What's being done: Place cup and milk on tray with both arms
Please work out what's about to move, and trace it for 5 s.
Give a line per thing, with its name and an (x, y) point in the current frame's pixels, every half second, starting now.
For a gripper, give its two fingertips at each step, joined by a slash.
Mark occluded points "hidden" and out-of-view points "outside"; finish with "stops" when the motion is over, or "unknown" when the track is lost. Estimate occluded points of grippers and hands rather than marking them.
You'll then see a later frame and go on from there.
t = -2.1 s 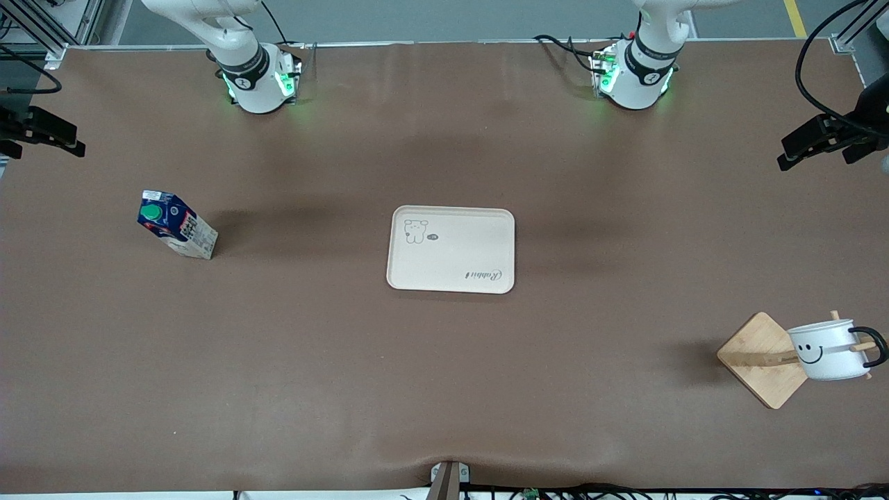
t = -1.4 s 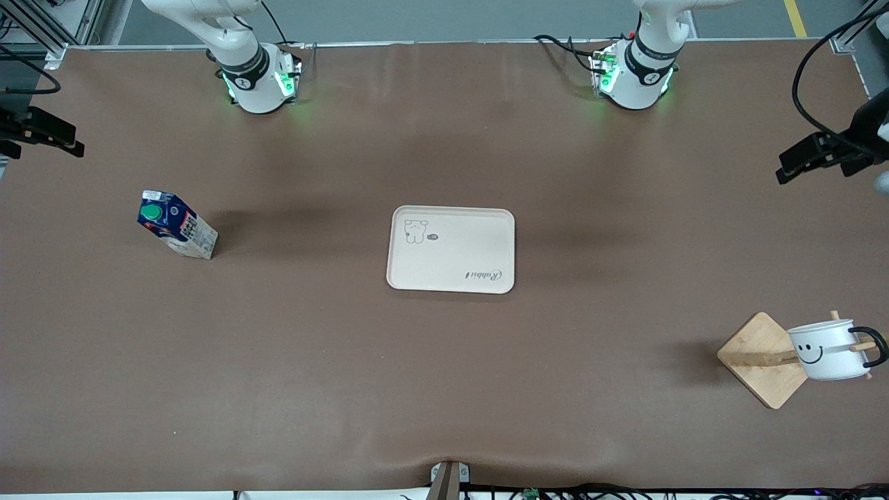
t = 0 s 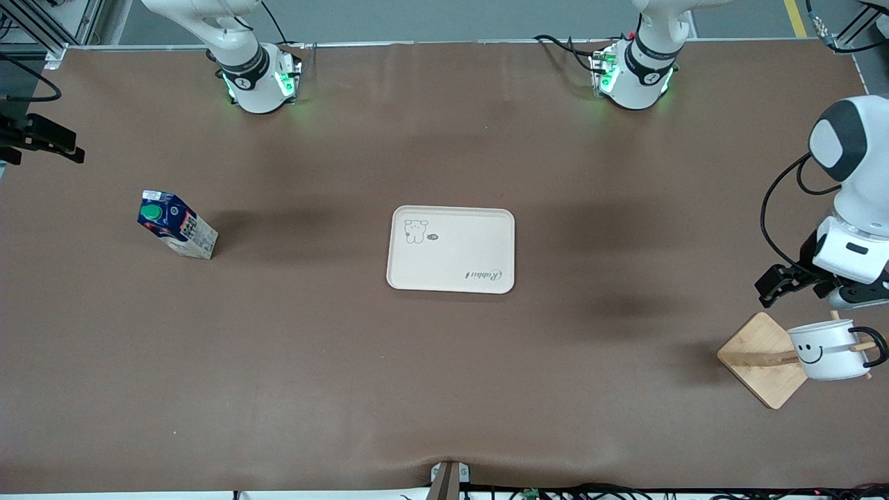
blue milk carton: (178, 225) (178, 225) (178, 225) (178, 225) (178, 225) (178, 225) (178, 225) (178, 225) (164, 230) (139, 238) (129, 250)
white smiley cup: (831, 350) (831, 350) (831, 350) (831, 350) (831, 350) (832, 352) (832, 357) (825, 358) (769, 339) (702, 301) (684, 294)
robot's left gripper: (766, 304)/(816, 295) (761, 315)/(806, 305) (759, 327)/(803, 317) (775, 334)/(821, 325) (777, 346)/(818, 337) (778, 351)/(803, 346) (791, 355)/(798, 353) (780, 355)/(787, 354) (749, 330)/(756, 329) (689, 301)/(692, 300) (672, 294)/(675, 293)
robot's right gripper: (22, 159)/(81, 158) (23, 169)/(82, 168) (28, 173)/(86, 172) (62, 201)/(115, 199) (64, 221)/(113, 221) (101, 223)/(145, 223) (127, 208)/(167, 208) (140, 206)/(176, 206) (135, 209)/(161, 209) (105, 215)/(133, 216) (95, 227)/(124, 227)

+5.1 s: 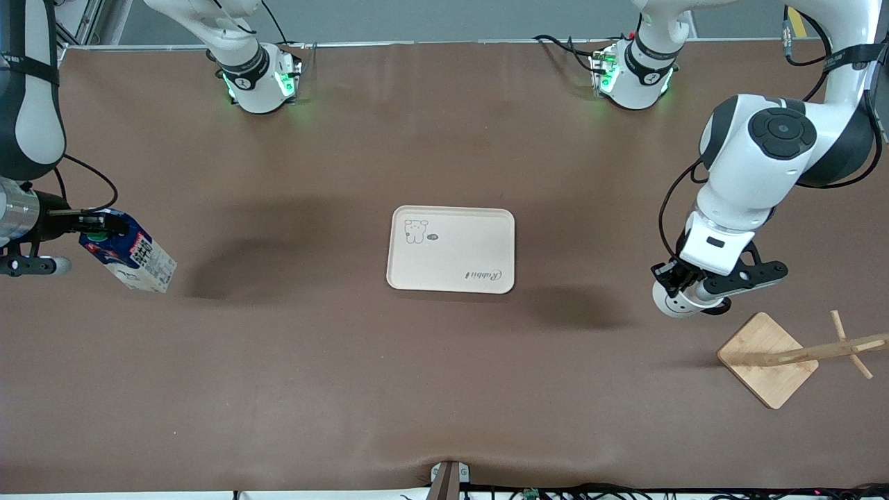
blue milk carton: (128, 251) (132, 254) (146, 250) (173, 242) (210, 236) (259, 224) (314, 213) (371, 211) (406, 219) (415, 226) (415, 226)
white smiley cup: (682, 293) (627, 264) (538, 220) (508, 223) (493, 230) (489, 236) stops
robot's left gripper: (671, 294)/(674, 293) (610, 265)/(614, 264) (520, 227)/(523, 226) (485, 228)/(488, 228) (477, 239)/(480, 238) (467, 246)/(472, 244) (462, 251)/(494, 239) (549, 273)/(594, 255) (630, 268)/(683, 251) (713, 231)/(775, 226) (732, 183)/(791, 180)
robot's right gripper: (95, 228)/(124, 228) (97, 230)/(127, 229) (110, 227)/(138, 227) (142, 218)/(172, 220) (181, 209)/(212, 213) (237, 195)/(267, 202) (296, 184)/(324, 193) (363, 181)/(389, 189) (390, 193)/(416, 198) (397, 210)/(422, 208) (398, 212)/(422, 211)

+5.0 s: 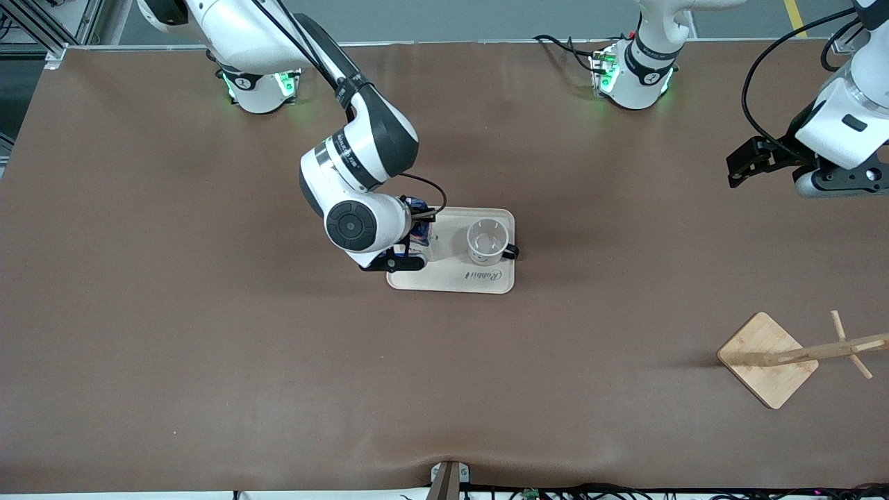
robot's right gripper: (398, 212)/(422, 211) (388, 216)/(427, 214) (388, 216)/(428, 215) (392, 218)/(432, 216) (393, 219)/(433, 217) (389, 233)/(430, 232) (306, 260)/(349, 267) (157, 206)/(205, 221) (58, 155)/(114, 169) (17, 155)/(76, 158) (32, 157)/(92, 161)

